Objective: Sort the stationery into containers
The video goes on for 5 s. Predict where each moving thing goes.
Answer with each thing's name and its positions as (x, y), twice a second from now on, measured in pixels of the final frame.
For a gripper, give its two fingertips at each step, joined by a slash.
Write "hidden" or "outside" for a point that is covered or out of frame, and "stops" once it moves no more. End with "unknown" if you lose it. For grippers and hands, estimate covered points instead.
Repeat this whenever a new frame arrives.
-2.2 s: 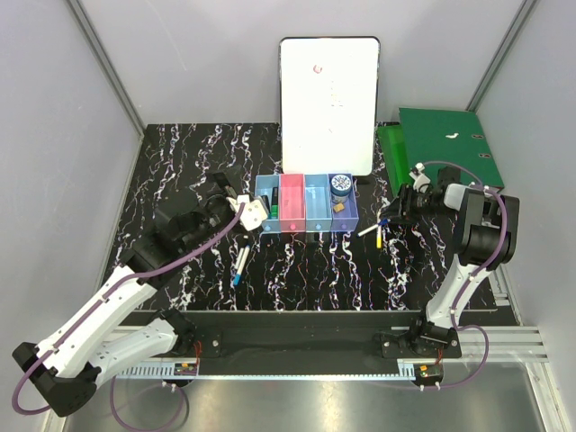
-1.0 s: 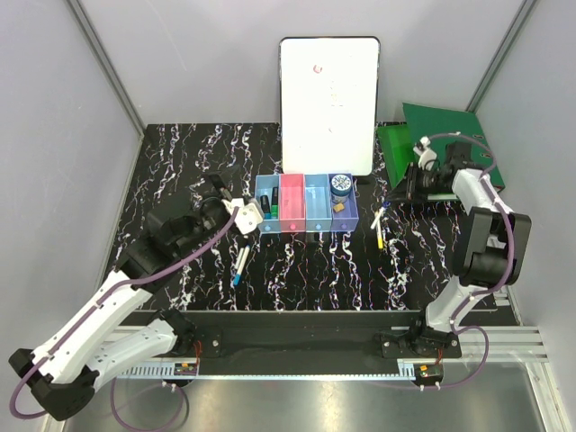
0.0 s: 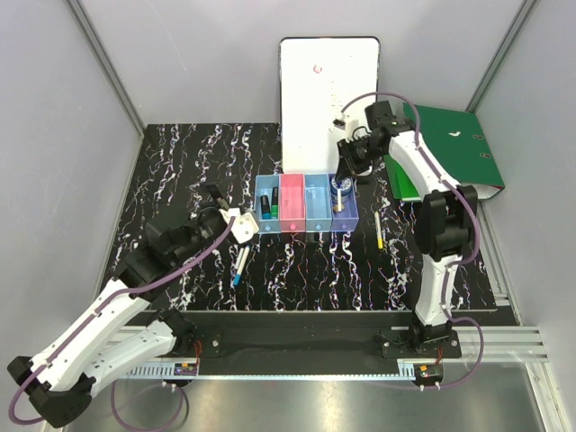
white pen with dark blue cap: (339, 196) (327, 192) (321, 201) (316, 207) stops
white pen with black cap: (240, 256) (240, 256) (240, 256) (240, 256) (240, 256) (240, 256) (240, 256) (240, 255) (234, 253) (233, 242) (265, 183)
robot's left gripper: (237, 177)/(256, 211) (240, 182)/(258, 216) (241, 185)/(258, 218) (244, 190)/(264, 221) (232, 206)/(254, 228) (231, 211)/(255, 223) (228, 231)/(249, 238) (229, 238)/(249, 243) (242, 239)/(243, 239) (238, 223)/(239, 224) (279, 162)/(280, 162)
robot's right gripper: (337, 180)/(339, 179) (323, 176)/(325, 175) (318, 191)/(320, 190) (312, 188)/(323, 181) (337, 146)/(354, 132) (363, 138)/(384, 123) (364, 140)/(386, 124) (364, 140)/(386, 125) (363, 140)/(385, 125) (363, 141)/(386, 126) (381, 167)/(405, 155)

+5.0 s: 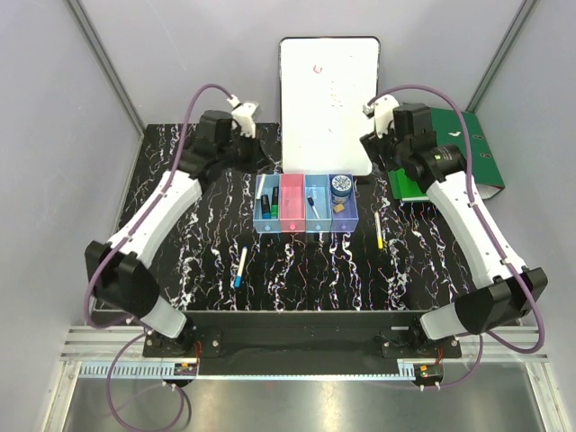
white pen with black cap: (262, 183) (289, 188) (316, 193) (318, 201) (319, 207) (325, 209) stops
white marker with yellow cap: (379, 230) (379, 230) (379, 230) (379, 230) (379, 230) (379, 230) (378, 230) (385, 224) (413, 222) (436, 223) (448, 222)
robot's left gripper: (269, 162)/(270, 162) (313, 171)/(314, 171) (324, 173)/(324, 173) (322, 184)/(322, 183) (315, 188)/(325, 187) (312, 186)/(323, 186) (298, 157)/(309, 159) (262, 175)/(273, 181) (239, 202)/(250, 208) (239, 201)/(249, 207) (240, 191)/(250, 198)
robot's right gripper: (377, 160)/(401, 146) (379, 208)/(401, 201) (367, 221)/(387, 216) (372, 223)/(391, 220) (372, 227)/(388, 225) (375, 226)/(383, 224) (376, 224)/(376, 224) (389, 206)/(389, 206) (390, 178)/(393, 177) (415, 211)/(435, 209) (438, 225)/(460, 227)

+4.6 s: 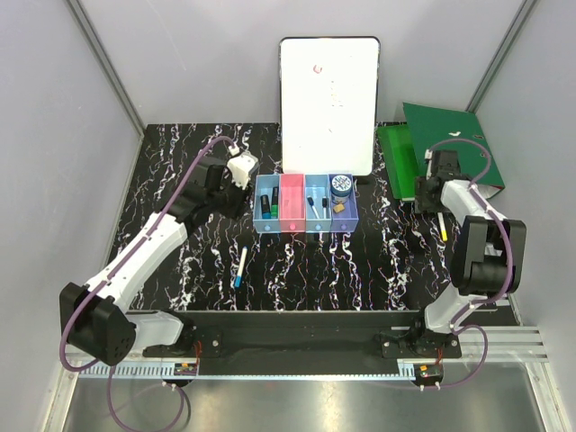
white marker with yellow cap: (442, 223) (450, 222) (451, 222) (448, 227) (441, 232) (419, 192) (369, 173) (299, 170) hidden hidden hidden
robot's left gripper: (239, 200)/(249, 207) (240, 185)/(251, 192) (242, 168)/(253, 176) (242, 168)/(252, 175) (239, 165)/(250, 173) (237, 176)/(248, 184) (236, 185)/(247, 192) (236, 187)/(246, 194) (236, 182)/(249, 190) (242, 187)/(259, 198) (263, 184)/(279, 195)
robot's right gripper: (423, 212)/(445, 212) (443, 221)/(463, 224) (448, 217)/(456, 218) (449, 220)/(449, 220) (440, 226)/(440, 226) (420, 183)/(420, 183) (368, 165)/(368, 165) (330, 163)/(330, 163) (330, 161)/(334, 161) (349, 167)/(357, 166) (352, 188)/(359, 186)

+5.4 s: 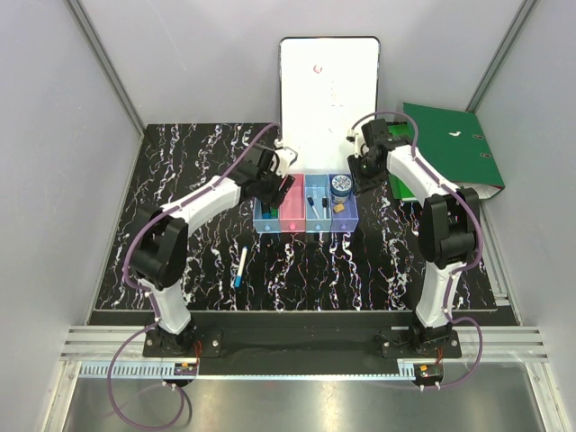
white pen with dark blue cap: (313, 208) (313, 208) (308, 221) (292, 218) (276, 214) (261, 212) (255, 211) stops
blue, pink and purple four-bin organizer: (306, 203) (306, 203) (302, 213) (284, 210) (267, 207) (250, 205) (244, 204) stops
round blue tub with patterned lid: (341, 186) (341, 186) (339, 213) (323, 210) (305, 203) (289, 199) (283, 197) stops
small tan eraser: (338, 208) (338, 208) (329, 231) (313, 229) (297, 223) (282, 219) (276, 217) stops
robot's left gripper: (267, 190)/(283, 201) (277, 197)/(284, 202) (278, 197)/(278, 197) (265, 196)/(265, 196) (236, 194)/(236, 194) (219, 194)/(219, 194) (219, 194)/(220, 194) (210, 195)/(224, 199) stops
robot's right gripper: (354, 193)/(361, 192) (354, 197)/(360, 196) (355, 193)/(361, 192) (355, 193)/(361, 192) (350, 185)/(356, 183) (340, 188)/(350, 178) (329, 202)/(334, 188) (323, 204)/(326, 192) (322, 200)/(323, 192) (322, 203)/(323, 192) (320, 196)/(320, 183)

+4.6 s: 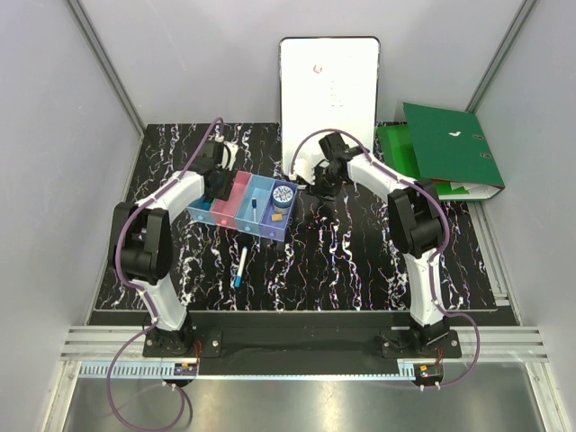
white marker with yellow cap: (316, 191) (316, 191) (316, 191) (316, 192) (316, 194) (317, 198) (320, 203) (326, 204) (340, 201) hidden hidden
robot's left gripper: (209, 191)/(224, 195) (210, 191)/(224, 195) (210, 191)/(224, 195) (209, 191)/(223, 195) (208, 184)/(221, 189) (207, 185)/(220, 189) (207, 185)/(221, 189) (205, 175)/(231, 182) (212, 173)/(239, 181) (250, 172)/(270, 184) (296, 163)/(309, 171)
robot's right gripper: (321, 201)/(322, 189) (319, 195)/(318, 182) (317, 196)/(317, 183) (315, 193)/(314, 180) (318, 200)/(316, 188) (319, 206)/(318, 195) (320, 204)/(320, 202) (327, 209)/(327, 207) (339, 205)/(339, 204) (344, 178)/(344, 176) (343, 175)/(344, 173)

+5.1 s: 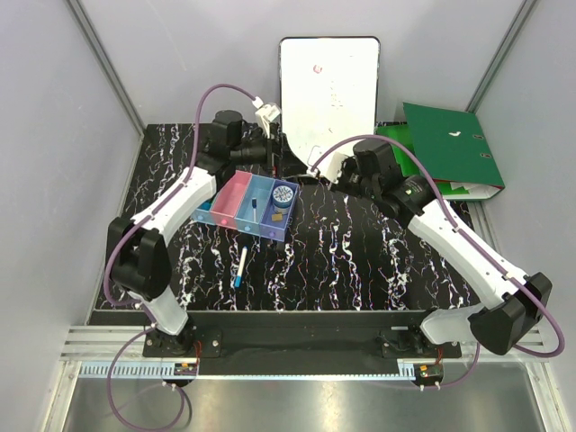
white pen with dark blue cap: (255, 211) (255, 211) (255, 211) (255, 211) (255, 211) (255, 211) (259, 211) (274, 215) (293, 219) (301, 220) (315, 220)
blue, pink and purple four-bin organizer: (245, 204) (245, 204) (245, 204) (245, 204) (245, 204) (246, 204) (250, 205) (266, 208) (284, 214) (293, 214) (305, 214)
round blue tub with patterned lid: (283, 197) (283, 197) (283, 197) (283, 197) (283, 197) (283, 197) (287, 199) (305, 206) (326, 212) (332, 207) (344, 203)
small tan eraser: (276, 217) (276, 217) (276, 217) (276, 217) (276, 217) (276, 217) (280, 219) (295, 226) (315, 230) (325, 227) (340, 223)
robot's left gripper: (297, 162)/(309, 169) (285, 158)/(300, 168) (287, 161)/(303, 168) (235, 165)/(259, 174) (225, 186)/(247, 197) (230, 195)/(248, 205) (244, 203)/(245, 204) (265, 207)/(265, 207) (284, 213)/(284, 213) (292, 215)/(292, 215) (305, 217)/(305, 217)
robot's right gripper: (344, 175)/(345, 173) (346, 175)/(347, 173) (346, 174)/(348, 172) (345, 170)/(347, 168) (348, 166)/(349, 165) (348, 155)/(350, 153) (350, 153)/(352, 151) (352, 151)/(354, 150) (353, 154)/(355, 152) (353, 157)/(355, 155) (351, 159)/(353, 158)

